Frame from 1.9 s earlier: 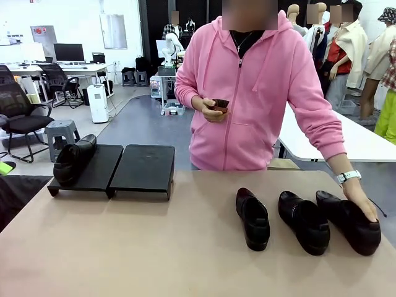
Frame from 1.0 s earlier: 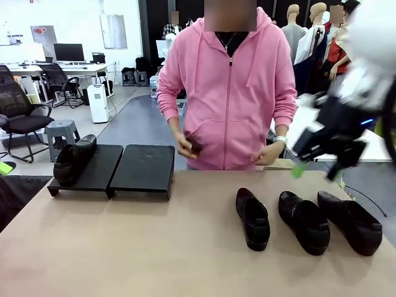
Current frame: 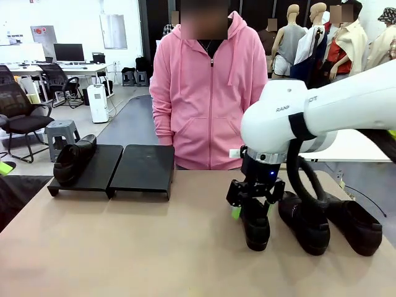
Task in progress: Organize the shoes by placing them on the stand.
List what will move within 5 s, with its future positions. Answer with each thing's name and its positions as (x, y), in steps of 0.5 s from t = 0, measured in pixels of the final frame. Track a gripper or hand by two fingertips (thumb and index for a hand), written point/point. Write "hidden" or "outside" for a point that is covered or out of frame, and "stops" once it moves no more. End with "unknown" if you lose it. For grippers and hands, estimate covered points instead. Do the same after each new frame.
black leather shoe with buckle: (254, 220) (254, 220) (254, 220) (254, 220) (254, 220) (254, 219) (255, 219) (269, 221) (270, 225) (216, 236) (179, 244)
hand on the left: outside outside outside outside (183, 174)/(179, 182) (187, 173)/(184, 181) (192, 172)/(189, 181) (196, 170)/(194, 180) (199, 170)/(196, 179) outside outside
robot's right gripper: (266, 214)/(237, 216) (242, 213)/(215, 209) (247, 209)/(220, 204) (251, 211)/(223, 205) (254, 218)/(230, 212) (247, 220)/(237, 218) (245, 219)/(244, 219) (262, 213)/(261, 213) (267, 220)/(265, 220) (201, 231)/(200, 231) (160, 250)/(159, 249)

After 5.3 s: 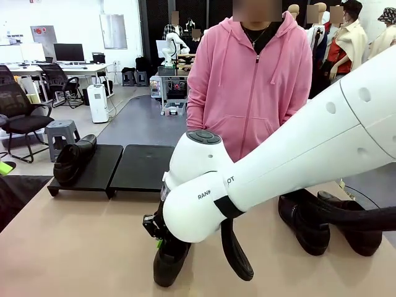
robot's left gripper: (6, 173)/outside (6, 173)/outside (6, 173)/outside (6, 173)/outside (6, 173)/outside (6, 173)/outside (6, 173)/outside (6, 173)/outside (101, 185)/(66, 196) (162, 216)/(125, 217) (171, 219)/(136, 222)
robot's right gripper: (160, 246)/(159, 245) (164, 249)/(150, 246) (185, 223)/(152, 219) (320, 187)/(292, 167) (374, 205)/(359, 179) (373, 207)/(357, 183) stops

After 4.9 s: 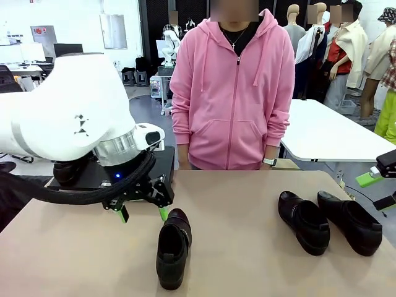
black leather shoe with buckle: (173, 249) (173, 249) (173, 249) (173, 249) (174, 242) (178, 224) (141, 182) (81, 166) (75, 166) (94, 152) (105, 144)
robot's left gripper: (166, 218)/(130, 220) (175, 243)/(142, 246) (169, 252)/(137, 254) (166, 254)/(146, 255) (161, 248)/(158, 248) (165, 228)/(164, 228) (130, 178)/(129, 178) (54, 161)/(53, 161) (57, 164)/(56, 164) (78, 153)/(77, 153) (93, 144)/(92, 144)

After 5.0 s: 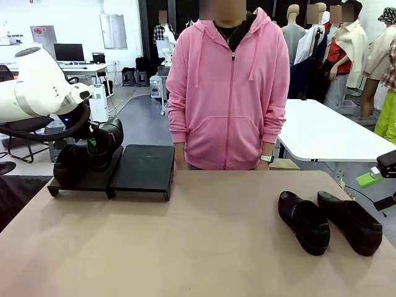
black leather shoe with buckle: (105, 144) (106, 152) (103, 157) stops
hand on the left: (187, 169)/(185, 178) (187, 169)/(185, 178) (187, 169)/(185, 178) (188, 169)/(185, 178) (188, 169)/(186, 179) (188, 170)/(186, 179) (189, 168)/(184, 177) (194, 163)/(187, 172) (194, 164)/(188, 173) (194, 167)/(188, 175) (193, 168)/(187, 177)
hand on the right: (255, 171)/(258, 180) (255, 171)/(258, 180) (255, 171)/(258, 180) (255, 171)/(258, 180) (254, 171)/(257, 180) (254, 171)/(257, 180) (252, 170)/(256, 178) (244, 167)/(251, 173) (246, 167)/(252, 174) (251, 169)/(256, 177) (255, 169)/(258, 178)
robot's left gripper: (93, 144)/(92, 144) (95, 153)/(94, 153) (94, 152)/(85, 151) (96, 140)/(75, 140) (61, 146)/(43, 158) (48, 132)/(43, 159) stops
robot's right gripper: (375, 208)/(358, 184) (375, 208)/(358, 184) (375, 208)/(358, 184) (374, 208)/(358, 184) (374, 208)/(358, 184) (375, 208)/(358, 184) (375, 208)/(358, 184) (375, 208)/(358, 184) (375, 208)/(358, 184) (336, 201)/(307, 196) (342, 197)/(312, 196)

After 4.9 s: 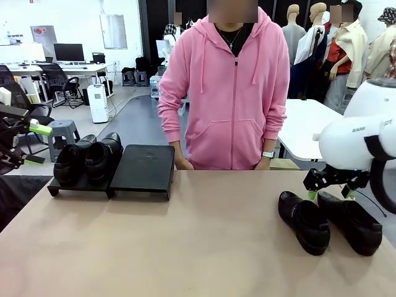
black leather shoe: (305, 223) (305, 223) (305, 223) (305, 223) (307, 223) (308, 223) (317, 219) (330, 213) (312, 218) (220, 232) (185, 258)
hand on the left: (193, 168)/(187, 176) (191, 169)/(187, 178) (195, 170)/(192, 179) (199, 170)/(196, 179) (194, 170)/(191, 179) (190, 170)/(187, 179) stops
hand on the right: (254, 169)/(257, 178) (259, 171)/(263, 179) (266, 172)/(269, 181) (269, 173)/(272, 181) (264, 173)/(267, 181) (260, 173)/(263, 181) (260, 173)/(263, 181) (259, 173)/(262, 181) (258, 172)/(261, 181) outside outside
robot's right gripper: (342, 197)/(312, 197) (345, 203)/(315, 204) (342, 221)/(313, 219) (334, 223)/(313, 221) (325, 223)/(317, 223) (321, 223)/(319, 223) (318, 218)/(317, 218) (346, 214)/(344, 214) (333, 218)/(332, 217) (238, 235)/(236, 234) (198, 263)/(197, 263)

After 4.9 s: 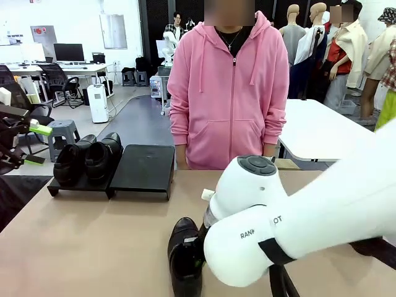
black leather shoe: (185, 260) (185, 249) (181, 252) stops
robot's left gripper: (49, 134)/(43, 160) (49, 134)/(43, 160) (49, 134)/(43, 160) (49, 134)/(43, 160) (49, 134)/(43, 160) (49, 134)/(43, 160) (49, 134)/(43, 160) (49, 134)/(43, 160) (49, 134)/(43, 160) (115, 156)/(94, 174) (209, 216)/(174, 213)
robot's right gripper: (201, 266)/(199, 266) (198, 253)/(196, 253) (195, 254)/(188, 252) (201, 249)/(178, 242) (273, 228)/(240, 214) (388, 212)/(365, 185) outside/(382, 187) stops

